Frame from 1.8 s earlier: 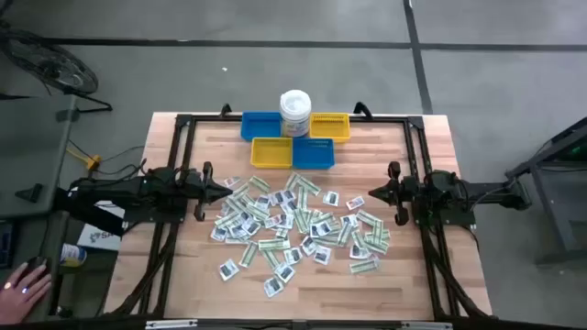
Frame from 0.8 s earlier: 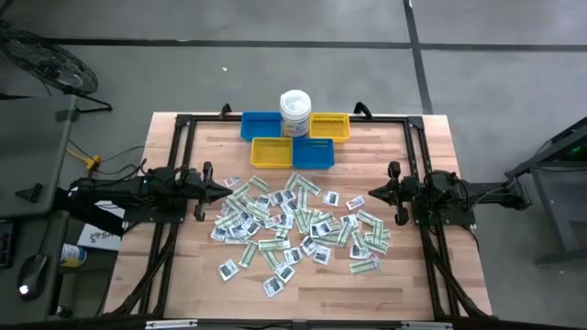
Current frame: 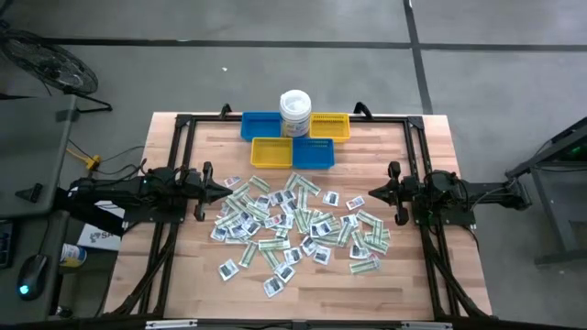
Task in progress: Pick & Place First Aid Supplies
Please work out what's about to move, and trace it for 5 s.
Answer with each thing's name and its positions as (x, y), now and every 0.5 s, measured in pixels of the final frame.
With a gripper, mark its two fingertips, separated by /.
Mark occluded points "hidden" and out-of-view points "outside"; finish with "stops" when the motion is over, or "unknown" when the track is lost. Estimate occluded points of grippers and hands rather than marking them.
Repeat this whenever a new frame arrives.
robot's right gripper: (368, 193)/(368, 193) (368, 193)/(368, 193) (368, 193)/(368, 193) (371, 180)/(371, 180) (360, 172)/(360, 172) (363, 177)/(363, 177) (372, 199)/(372, 199) (365, 204)/(371, 202) (359, 204)/(365, 200) (360, 204)/(364, 202) (361, 204)/(361, 204)

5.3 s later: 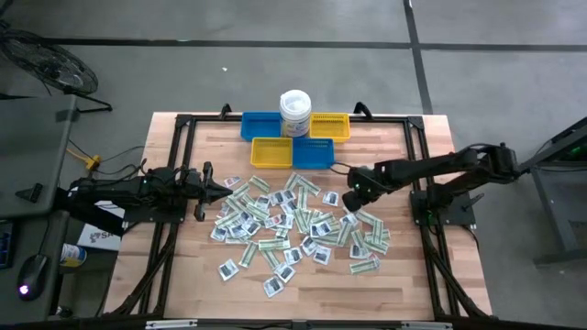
small white packet with red print: (350, 205) (350, 191) (340, 158) (334, 144) (327, 130) (324, 128) (322, 133) stops
robot's right gripper: (358, 200)/(358, 200) (355, 186)/(355, 186) (349, 154)/(349, 154) (344, 134)/(344, 134) (336, 124)/(336, 124) (330, 124)/(330, 124) (328, 124)/(333, 125) (339, 142)/(344, 140) (342, 183)/(345, 179) (335, 196)/(336, 190) (329, 194)/(329, 188)

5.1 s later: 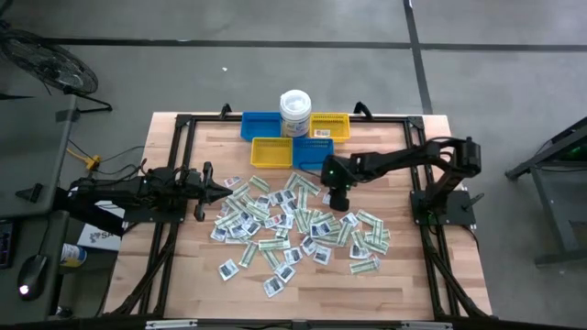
white and blue square wipe packet: (331, 198) (330, 197) (330, 190) (329, 178) (328, 165) (324, 155) (320, 152) (318, 155) stops
robot's right gripper: (328, 194)/(329, 188) (329, 194)/(330, 191) (330, 192)/(330, 192) (333, 184)/(333, 184) (334, 167)/(334, 167) (329, 150)/(329, 150) (324, 150)/(324, 150) (325, 151)/(328, 149) (328, 154)/(332, 151) (343, 192)/(347, 189) (352, 212)/(356, 209)

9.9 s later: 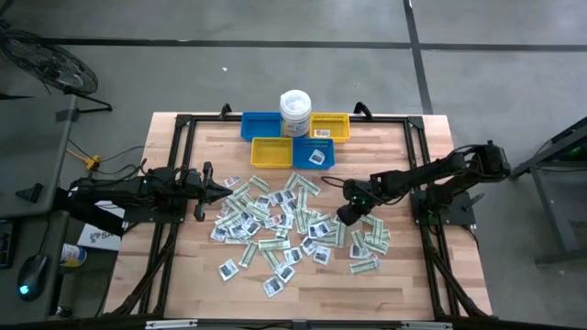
white and blue square wipe packet: (343, 220) (342, 218) (336, 206) (325, 177) (324, 150) (311, 147) (309, 156) stops
robot's right gripper: (348, 218)/(350, 217) (347, 217)/(347, 216) (342, 204)/(342, 204) (331, 172)/(331, 172) (331, 149)/(331, 149) (319, 146)/(319, 146) (314, 151)/(317, 151) (323, 156)/(329, 155) (340, 200)/(345, 198) (366, 225)/(368, 221) (375, 224)/(374, 219)

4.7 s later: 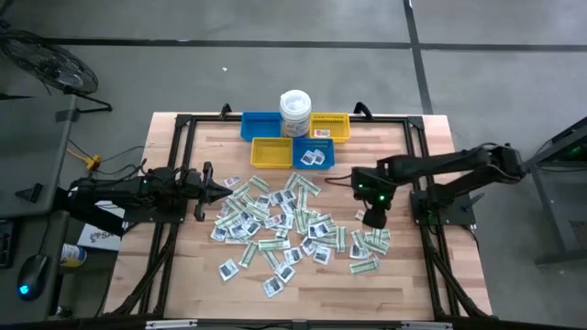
robot's right gripper: (371, 224)/(372, 219) (375, 221)/(373, 216) (382, 219)/(377, 215) (381, 221)/(375, 218) (382, 222)/(377, 218) (382, 224)/(377, 221) (381, 224)/(379, 222) (382, 223)/(381, 223) (378, 218)/(378, 218) (379, 211)/(379, 210) (381, 218)/(374, 211)

